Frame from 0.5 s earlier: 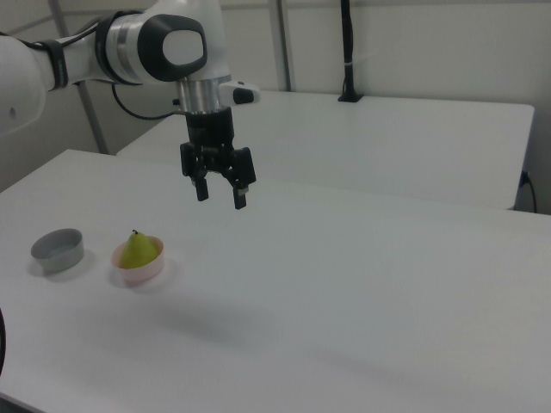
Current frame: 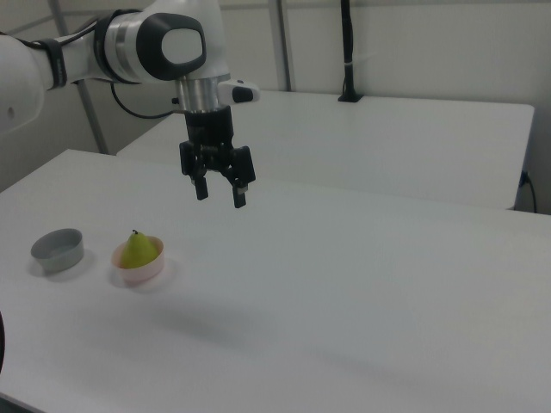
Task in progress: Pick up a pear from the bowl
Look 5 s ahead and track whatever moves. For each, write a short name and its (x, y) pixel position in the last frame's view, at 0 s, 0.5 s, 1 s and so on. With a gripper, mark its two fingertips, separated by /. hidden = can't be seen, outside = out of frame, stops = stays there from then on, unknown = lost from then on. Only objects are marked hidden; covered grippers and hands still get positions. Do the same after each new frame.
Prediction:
green pear: (139, 253) (139, 253) (139, 253) (139, 253) (140, 253) (140, 252) (138, 232) (141, 213) (190, 223) (234, 236) (242, 268)
gripper: (241, 207)/(206, 200) (213, 190)/(178, 186) (162, 187)/(125, 183) (149, 209)/(115, 206) (150, 245)/(116, 245) (152, 255)/(127, 256) (151, 248)/(126, 249) (149, 215)/(123, 216) (213, 220)/(185, 219) (246, 242)/(217, 238) (253, 273)/(225, 271)

